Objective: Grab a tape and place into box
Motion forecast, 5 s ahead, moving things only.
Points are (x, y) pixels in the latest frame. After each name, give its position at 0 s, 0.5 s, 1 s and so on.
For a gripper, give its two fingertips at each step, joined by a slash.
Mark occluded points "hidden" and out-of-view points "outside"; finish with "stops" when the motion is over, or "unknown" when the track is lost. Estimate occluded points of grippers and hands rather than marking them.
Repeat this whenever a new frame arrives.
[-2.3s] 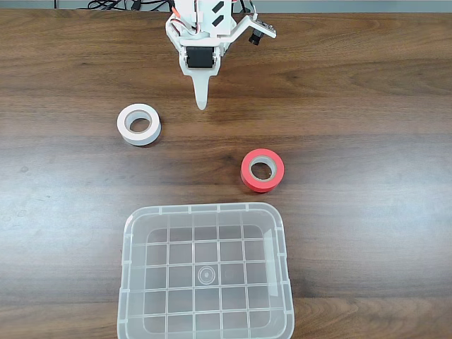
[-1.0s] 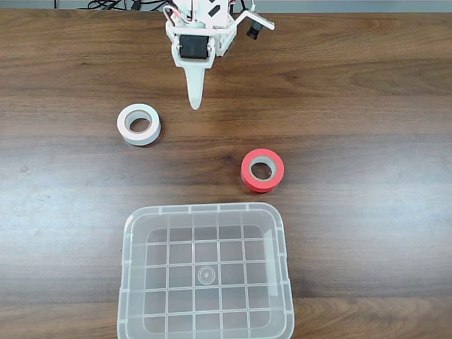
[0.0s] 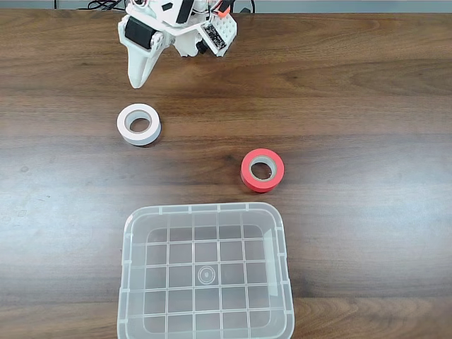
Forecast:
white tape roll: (139, 124) (139, 124) (139, 124) (139, 124) (139, 124) (138, 124) (134, 122) (127, 114) (128, 110) (169, 183) (210, 256)
gripper: (137, 88)/(137, 88) (124, 94)/(123, 94) (112, 124)/(112, 124) (124, 131)/(122, 139) (136, 128)/(131, 149) (133, 136)/(131, 143) (135, 137)/(134, 141) (122, 124)/(121, 128) (126, 123)/(125, 127) (187, 186)/(188, 190) (214, 265)/(216, 271)

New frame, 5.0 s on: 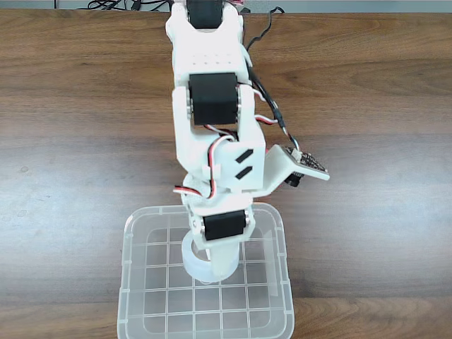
white tape roll: (210, 256) (217, 283) (220, 297) stops
gripper: (214, 265)/(216, 271) (217, 277)/(221, 288) (210, 271)/(216, 290) (200, 218)/(201, 220) (187, 130)/(188, 130) (209, 50)/(209, 50) (212, 103)/(213, 104) (204, 110)/(204, 110) (214, 108)/(214, 108) stops

